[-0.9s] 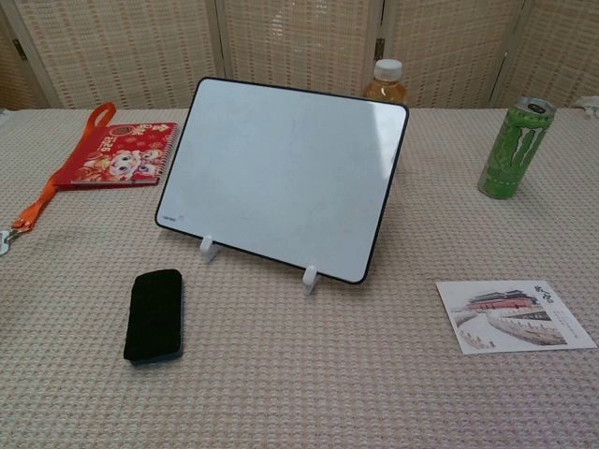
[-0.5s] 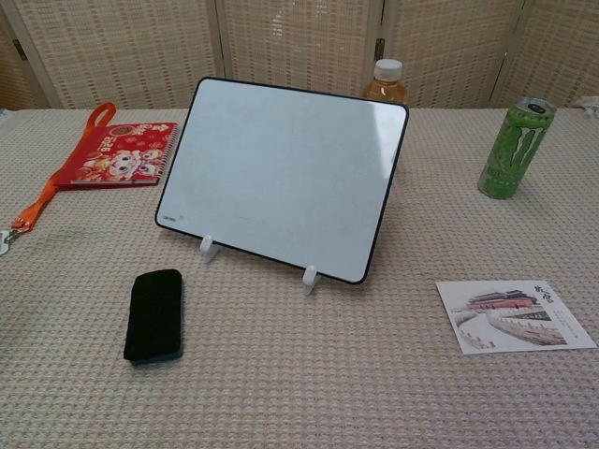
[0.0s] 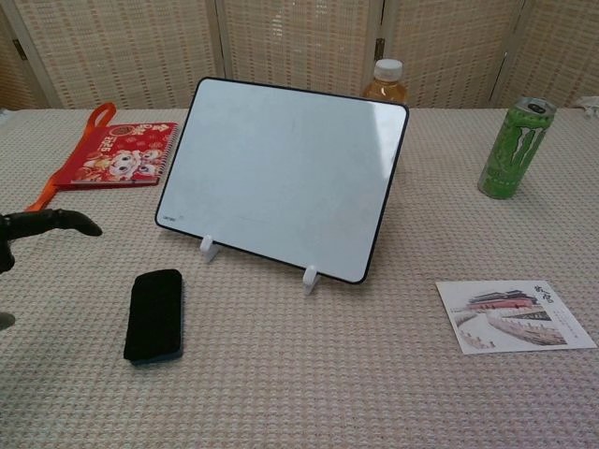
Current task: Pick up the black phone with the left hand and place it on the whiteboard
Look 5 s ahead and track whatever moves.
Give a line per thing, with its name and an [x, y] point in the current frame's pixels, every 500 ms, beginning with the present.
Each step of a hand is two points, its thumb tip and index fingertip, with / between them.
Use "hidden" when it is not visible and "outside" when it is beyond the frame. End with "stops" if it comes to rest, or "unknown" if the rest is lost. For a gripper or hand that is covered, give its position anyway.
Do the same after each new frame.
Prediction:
black phone-shaped eraser: [154, 316] [154, 316] [154, 316] [154, 316] [155, 316] [152, 318] [152, 295] [167, 206] [195, 170] [218, 168] [229, 170]
silver robot hand: [13, 320]/[100, 233] [80, 304]/[153, 254] [114, 329]/[182, 288] [127, 333]/[189, 300] [124, 331]/[185, 300] [125, 335]/[178, 307] [126, 313]/[178, 280] [148, 232]/[172, 182] [186, 195]/[198, 149] [212, 192]/[220, 149] [226, 194]/[233, 150]

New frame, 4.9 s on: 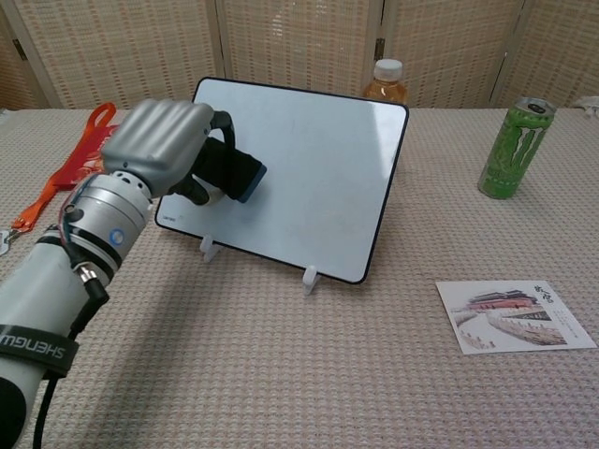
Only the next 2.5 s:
black phone-shaped eraser: [226, 169] [238, 173] [246, 174] stops
silver robot hand: [223, 194]/[230, 150] [237, 196]/[244, 154] [247, 199]/[259, 143] [250, 204]/[272, 123] [225, 206]/[249, 113] outside

